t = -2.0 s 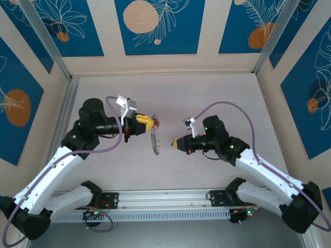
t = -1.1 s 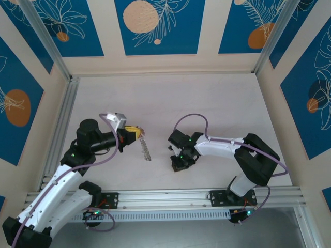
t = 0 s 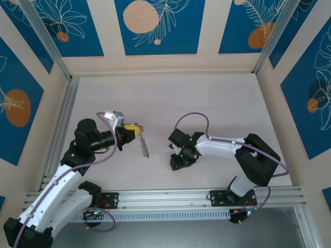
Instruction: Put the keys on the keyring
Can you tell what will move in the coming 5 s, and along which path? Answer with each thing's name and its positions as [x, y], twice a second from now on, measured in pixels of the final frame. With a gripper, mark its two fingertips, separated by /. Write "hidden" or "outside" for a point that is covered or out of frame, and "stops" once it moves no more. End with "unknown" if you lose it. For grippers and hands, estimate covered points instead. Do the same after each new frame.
large metal keyring with small rings: [143, 142] [143, 142] [142, 143] [142, 142] [143, 142] [145, 143] [146, 144] [148, 146] stops
red key: [141, 129] [142, 129] [143, 129] [142, 129] [143, 129] [146, 130] [149, 130] [152, 131] stops
black-headed key: hidden hidden hidden hidden [170, 158] [166, 152] [161, 143] [156, 135] stops
robot's left gripper: [139, 128]/[139, 128] [139, 128]/[139, 128] [139, 128]/[139, 128] [138, 128]/[138, 128] [139, 129]/[139, 129] [144, 130]/[144, 130] [149, 130]/[149, 130] stops
robot's right gripper: [175, 168]/[179, 166] [173, 167]/[178, 166] [173, 167]/[176, 166] [174, 167]/[175, 166] [170, 160]/[170, 159] [165, 141]/[165, 140] [160, 133]/[160, 133] [156, 131]/[156, 131] stops

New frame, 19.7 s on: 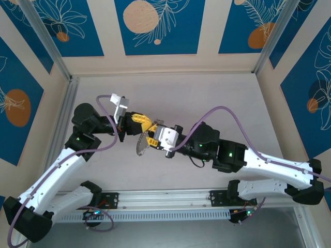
large metal keyring with small rings: [145, 139] [147, 139] [148, 139] [147, 138] [148, 137] [152, 137] [153, 139] [153, 142] [153, 146] [153, 146] [152, 143]
black-headed key: [151, 134] [151, 135] [152, 133] [152, 134] [154, 132] [157, 132] [156, 135] [155, 137] [155, 138] [155, 139] hidden
robot's left gripper: [151, 123]/[151, 123] [151, 124]/[151, 124] [150, 121]/[150, 121] [150, 121]/[150, 121] [151, 122]/[151, 122] [144, 118]/[145, 125] [147, 122]/[148, 128] [151, 128]/[151, 130] [152, 130]/[152, 130] [154, 130]/[154, 130] [154, 126]/[154, 126]
robot's right gripper: [147, 137]/[150, 130] [163, 126]/[167, 118] [154, 130]/[156, 124] [153, 127]/[154, 121] [152, 126]/[153, 125] [155, 121]/[155, 121] [155, 128]/[155, 128] [153, 130]/[153, 130] [154, 131]/[154, 131] [156, 134]/[157, 129] [156, 130]/[157, 125]

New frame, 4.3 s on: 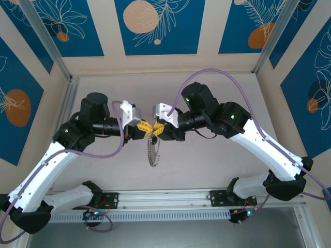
large metal keyring with small rings: [154, 147] [153, 144] [152, 142] [156, 137] [156, 141] [157, 142] [156, 142] [157, 144] [157, 144] [156, 145] [160, 141]
robot's left gripper: [152, 130]/[152, 130] [154, 128]/[154, 128] [154, 123]/[154, 123] [152, 116]/[153, 119] [155, 126]/[156, 130] [153, 126]/[153, 131] [153, 124]/[154, 131] [156, 131]/[156, 131] [156, 131]/[156, 131] [157, 130]/[157, 130] [157, 128]/[157, 128]
robot's right gripper: [154, 134]/[154, 129] [156, 133]/[157, 127] [155, 128]/[155, 126] [158, 122]/[158, 121] [160, 128]/[160, 128] [160, 130]/[160, 130] [159, 132]/[159, 132] [158, 132]/[158, 131] [160, 136]/[160, 132] [159, 133]/[159, 132] [165, 134]/[166, 124]

